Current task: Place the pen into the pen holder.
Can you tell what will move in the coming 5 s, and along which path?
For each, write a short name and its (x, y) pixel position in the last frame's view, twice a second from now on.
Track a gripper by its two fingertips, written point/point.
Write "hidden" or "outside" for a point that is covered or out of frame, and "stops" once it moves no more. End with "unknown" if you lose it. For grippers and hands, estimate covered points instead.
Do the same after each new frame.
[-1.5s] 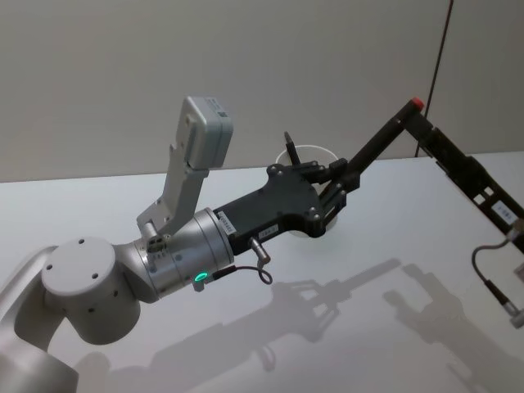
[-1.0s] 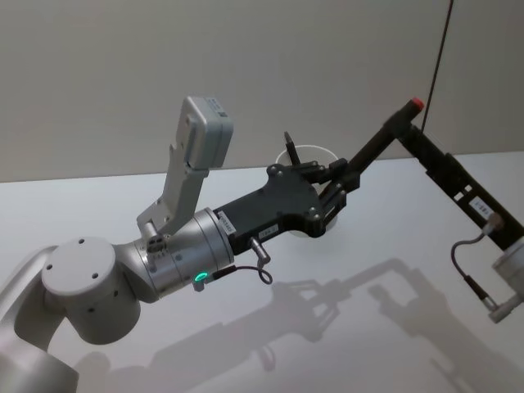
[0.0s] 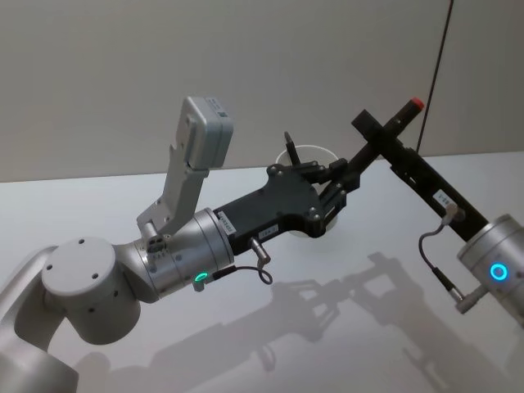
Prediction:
robot's left gripper: (347, 170)/(355, 178) (347, 170)/(355, 178) (347, 170)/(355, 178) (347, 170)/(355, 178) (347, 170)/(355, 178) (347, 170)/(355, 178) (347, 170)/(355, 178) (347, 170)/(355, 179) (343, 163)/(364, 184) (334, 154)/(374, 194) (332, 153)/(375, 196)
robot's right gripper: (362, 116)/(388, 136) (358, 114)/(385, 135) (359, 117)/(386, 139) (366, 114)/(392, 137) (368, 113)/(395, 137) (370, 114)/(396, 136) (377, 120)/(391, 131) (383, 125)/(388, 130) stops

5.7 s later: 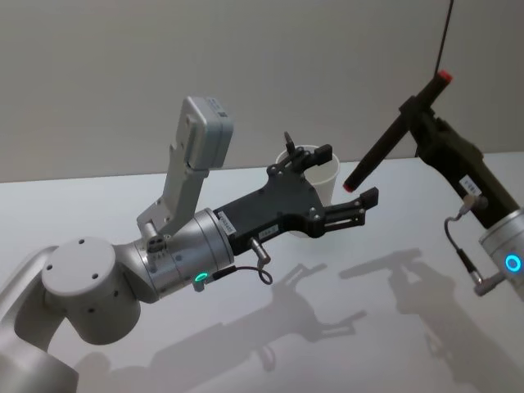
black marker pen with red ends: (396, 131) (398, 107) (382, 98) (367, 97) (352, 98) (337, 110) (321, 124) (310, 168) (293, 171) stops
robot's right gripper: (411, 102)/(418, 105) (408, 79)/(416, 79) (388, 71)/(397, 69) (366, 71)/(375, 68) (354, 74)/(364, 71) (336, 86)/(346, 82) (318, 103)/(327, 99) (305, 113)/(320, 107) (291, 120)/(328, 105) (296, 118)/(343, 99) (329, 117)/(378, 101)

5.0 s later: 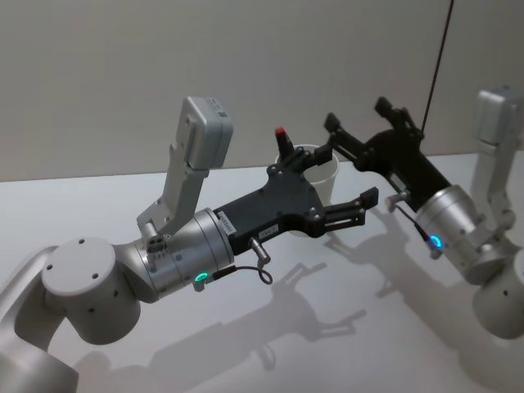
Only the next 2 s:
robot's left gripper: (332, 153)/(375, 196) (332, 153)/(375, 195) (305, 149)/(351, 186) (269, 145)/(317, 177) (230, 140)/(282, 168)
robot's right gripper: (329, 117)/(378, 101) (372, 122)/(425, 109) (381, 141)/(434, 127) (399, 175)/(455, 158) (403, 182)/(459, 164)

